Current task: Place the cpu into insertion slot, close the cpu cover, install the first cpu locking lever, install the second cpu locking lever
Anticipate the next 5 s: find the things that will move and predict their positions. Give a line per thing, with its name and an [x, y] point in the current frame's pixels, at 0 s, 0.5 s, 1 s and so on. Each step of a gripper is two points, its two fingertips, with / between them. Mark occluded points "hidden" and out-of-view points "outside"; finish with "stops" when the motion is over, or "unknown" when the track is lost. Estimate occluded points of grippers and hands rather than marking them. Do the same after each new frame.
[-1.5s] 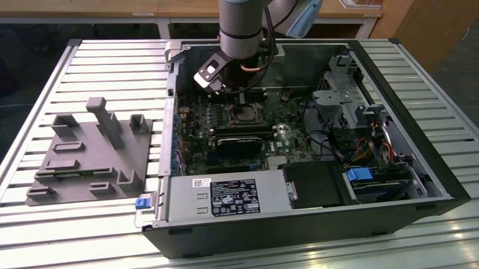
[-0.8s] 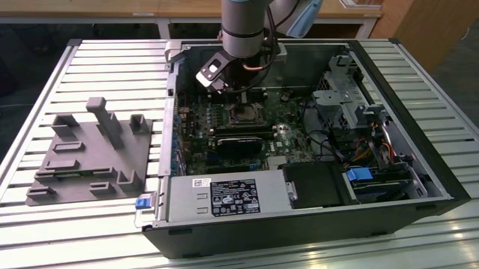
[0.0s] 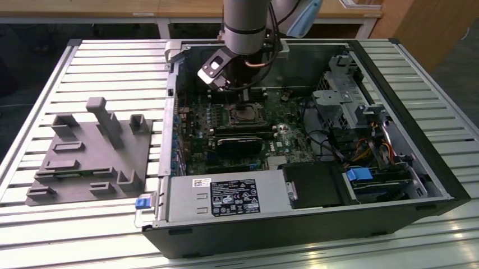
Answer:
gripper: [241, 114]/[241, 114] [243, 114]/[243, 114] [245, 114]/[245, 114] [249, 114]/[249, 114] [251, 114]/[251, 113] [251, 114]/[251, 113] [251, 114]/[251, 113] [251, 113]/[251, 112] [251, 110]/[251, 110] [252, 108]/[252, 107] [253, 101]/[252, 101]

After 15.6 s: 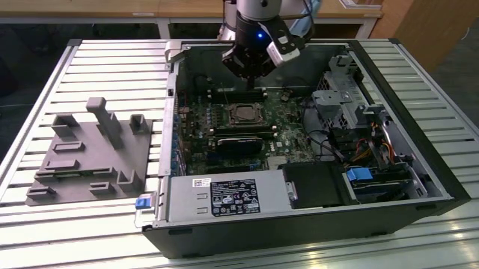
gripper: [249, 95]/[249, 95] [244, 95]/[244, 95] [241, 95]/[241, 95] [236, 96]/[236, 96] [231, 97]/[231, 97] [227, 98]/[227, 98] [223, 98]/[223, 98] [220, 98]/[220, 98] stops

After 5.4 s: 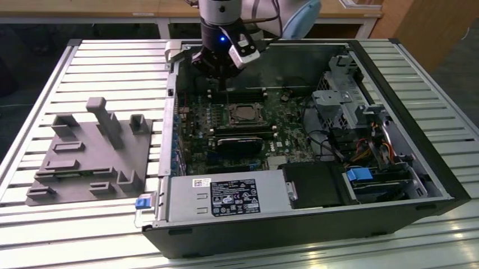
thin metal CPU locking lever: [228, 94] [233, 96] [239, 98] stops
gripper: [223, 95]/[222, 95] [231, 94]/[230, 94] [239, 94]/[239, 94] [240, 94]/[239, 94] [240, 95]/[240, 96] [241, 97]/[241, 97] [242, 98]/[242, 98] stops

